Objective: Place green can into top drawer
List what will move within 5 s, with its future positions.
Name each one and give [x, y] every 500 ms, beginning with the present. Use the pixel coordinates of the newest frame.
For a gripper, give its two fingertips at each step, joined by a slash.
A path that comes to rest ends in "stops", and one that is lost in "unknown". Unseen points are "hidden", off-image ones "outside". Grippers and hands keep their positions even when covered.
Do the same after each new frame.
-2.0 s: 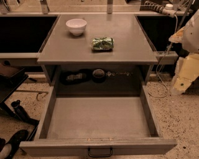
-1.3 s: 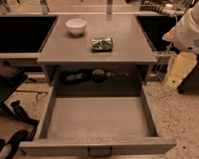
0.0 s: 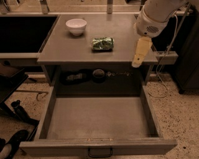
green can: [103, 44] [103, 44] [103, 44] [103, 44] [103, 44] [103, 44] [103, 44] [102, 43] [101, 42] [102, 41] [107, 42]
robot gripper with yellow fingers: [136, 66]/[137, 52] [128, 60]/[129, 46] [121, 55]/[121, 42] [113, 54]/[112, 40] [109, 54]/[108, 40] [107, 54]/[106, 39] [104, 53]/[103, 39] [106, 52]/[105, 39] [106, 48]/[105, 39] [107, 47]/[106, 39] [112, 47]/[110, 39]

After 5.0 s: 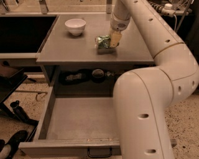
green can: [107, 42] [114, 43] [117, 40] [121, 37] [132, 35] [143, 33] [150, 41] [142, 66] [139, 75] [129, 85] [111, 101]
robot gripper with yellow fingers: [112, 47]/[110, 39] [121, 49]/[118, 38] [125, 46]/[120, 34] [129, 43]/[124, 30] [141, 42]/[134, 27] [153, 41]/[145, 23] [162, 51]/[153, 30] [154, 74]/[143, 52] [151, 82]/[139, 60] [139, 93]/[130, 73] [120, 109]/[114, 91]

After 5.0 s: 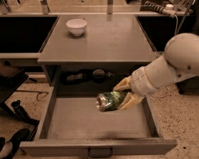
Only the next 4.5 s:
green can: [111, 101] [104, 104] [102, 101] [102, 94] [104, 97] [107, 103] [107, 108] [107, 107] [108, 107] [108, 106]
robot gripper with yellow fingers: [120, 109]/[114, 91] [112, 111]/[107, 94] [109, 108]/[106, 93] [107, 102]/[106, 89] [108, 105]/[109, 92] [112, 110]/[111, 98] [112, 115]/[111, 102] stops

